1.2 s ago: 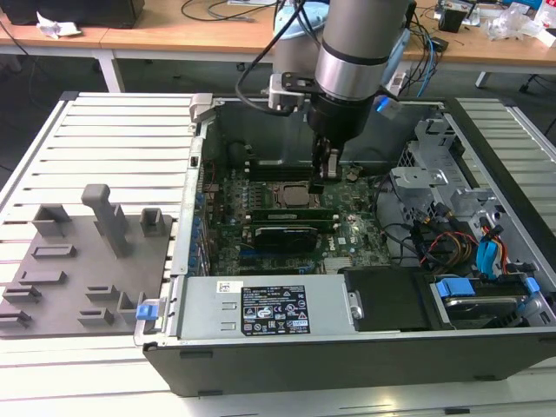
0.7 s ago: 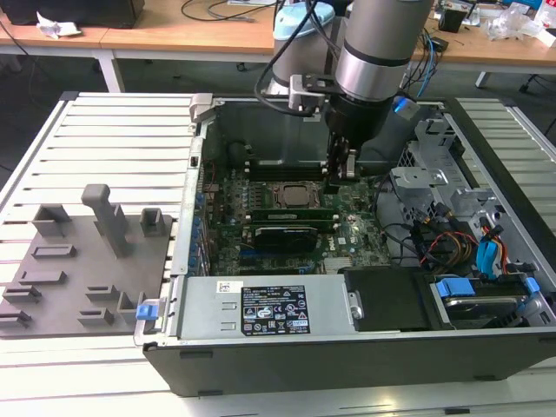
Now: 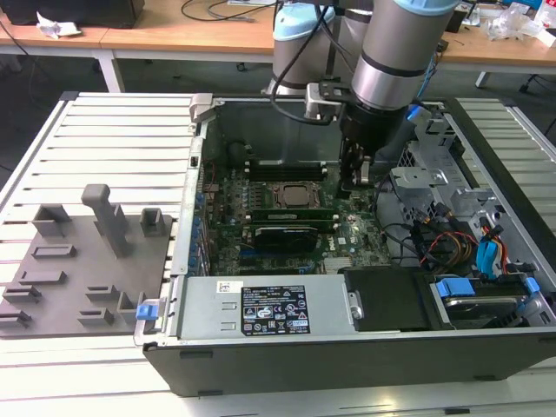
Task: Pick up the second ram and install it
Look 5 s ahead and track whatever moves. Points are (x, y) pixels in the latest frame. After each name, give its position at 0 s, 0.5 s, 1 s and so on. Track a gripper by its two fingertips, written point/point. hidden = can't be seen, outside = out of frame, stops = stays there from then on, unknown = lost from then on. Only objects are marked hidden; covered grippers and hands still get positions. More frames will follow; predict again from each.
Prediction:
black robot gripper: (344, 197)/(344, 194) (336, 200)/(336, 196) (331, 203)/(331, 199) (331, 206)/(331, 203) (330, 209)/(330, 205) (330, 210)/(330, 206) (330, 208)/(330, 204) (320, 207)/(320, 204) (309, 207)/(309, 203) (296, 207)/(296, 203) (286, 207)/(286, 204)

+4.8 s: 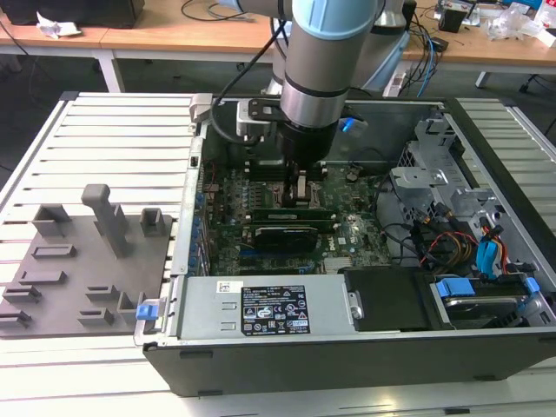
black robot gripper: (288, 207)/(288, 203) (283, 208)/(283, 204) (278, 208)/(278, 205) (273, 210)/(273, 206) (267, 211)/(267, 208) (271, 211)/(271, 207) (285, 210)/(285, 207) (290, 209)/(290, 205) (293, 207)/(293, 203) (294, 204)/(294, 200) (295, 201)/(295, 197)

